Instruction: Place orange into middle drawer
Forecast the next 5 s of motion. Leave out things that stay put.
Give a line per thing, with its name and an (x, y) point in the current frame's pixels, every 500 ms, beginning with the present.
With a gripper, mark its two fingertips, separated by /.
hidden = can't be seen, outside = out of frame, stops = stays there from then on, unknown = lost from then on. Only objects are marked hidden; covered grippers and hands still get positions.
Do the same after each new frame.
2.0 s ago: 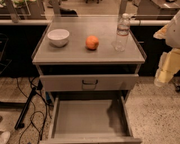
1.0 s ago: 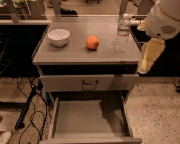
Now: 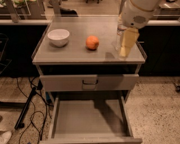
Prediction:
gripper with yellow fingers: (122, 58)/(121, 50) (110, 53)/(110, 44) (109, 51)/(109, 43) (102, 48)/(102, 40) (100, 47)/(100, 38) (101, 46)/(101, 38) (101, 46)/(101, 37) (97, 46)/(97, 38) (94, 48)/(94, 39) (92, 50)/(92, 41) (92, 53)/(92, 44)

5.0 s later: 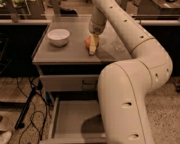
orange: (92, 42) (92, 42) (92, 42) (92, 41) (94, 40) (100, 36) (104, 35) (104, 39) (104, 42) (106, 48) (109, 54)
gripper with yellow fingers: (92, 53)/(92, 44) (92, 53)/(92, 44) (91, 50)/(91, 43) (91, 49)/(91, 43) (92, 48)/(93, 42) (98, 44)/(98, 37) (102, 44)/(102, 36) (101, 47)/(101, 40) (102, 50)/(101, 43) (103, 57)/(103, 49) (106, 63)/(105, 55)

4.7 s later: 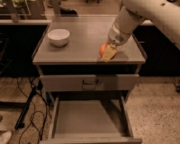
orange: (108, 52) (110, 55) (111, 58) (115, 65) (119, 71) (121, 76) (120, 85) (118, 92) (115, 98) (111, 105) (110, 111)
gripper with yellow fingers: (105, 61)/(104, 53) (106, 64)/(106, 56) (108, 68)/(107, 60) (111, 73)/(111, 65) (115, 79)/(114, 71) (117, 85)/(116, 77) (116, 94)/(115, 86) (115, 102)/(114, 93) (112, 107)/(111, 99) (108, 114)/(107, 106) (106, 119)/(106, 111)

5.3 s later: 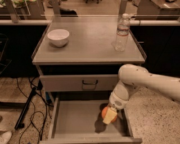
orange: (109, 114) (107, 117) (105, 117) (99, 116) (98, 116) (95, 118) (93, 119) (91, 122) (90, 125) (88, 126) (88, 127)
gripper with yellow fingers: (105, 123)/(105, 115) (103, 124)/(102, 117) (101, 124)/(101, 117) (94, 122)/(95, 116) (93, 122)/(93, 115) (90, 123)/(90, 117) (87, 124)/(88, 118) (86, 126)/(87, 121) (85, 129)/(85, 123) (83, 130)/(84, 125) (83, 130)/(83, 125)

